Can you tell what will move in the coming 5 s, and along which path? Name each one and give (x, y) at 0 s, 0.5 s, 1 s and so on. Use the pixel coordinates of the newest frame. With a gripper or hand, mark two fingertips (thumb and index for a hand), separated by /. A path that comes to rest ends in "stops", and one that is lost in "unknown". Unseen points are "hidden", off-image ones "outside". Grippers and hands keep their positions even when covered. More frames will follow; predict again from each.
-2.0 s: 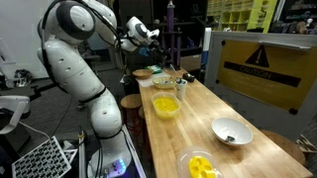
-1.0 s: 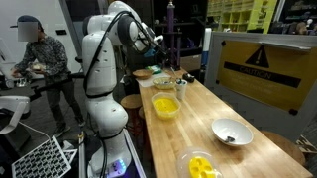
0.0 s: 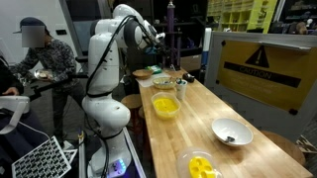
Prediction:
metal spoon: (173, 68) (175, 67) (176, 71) (173, 75) (170, 75) (168, 74) (172, 74) (180, 77) (181, 79) stops
human hand on the right: (46, 75)/(39, 79) (48, 74)/(43, 78) (35, 78)/(30, 82) outside outside outside outside outside (57, 94)/(59, 97) outside outside
gripper: (170, 60)/(170, 60) (172, 58)/(171, 58) (174, 64)/(174, 64) (171, 68)/(170, 68) (168, 70)/(167, 70) (167, 72)/(165, 73) (168, 71)/(165, 72) (177, 71)/(171, 70) (179, 74)/(173, 71) (182, 81)/(176, 77) (182, 77)/(175, 74)

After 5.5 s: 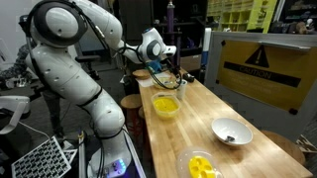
metal spoon: (180, 81) (182, 85) (184, 88) (187, 94) (191, 97) (188, 89) (182, 82) stops
gripper: (178, 77)/(172, 72) (180, 82)/(175, 75) (182, 86)/(177, 78) (185, 90)/(180, 81) (190, 99)/(183, 91) (189, 89)/(181, 84) (181, 81)/(173, 77) stops

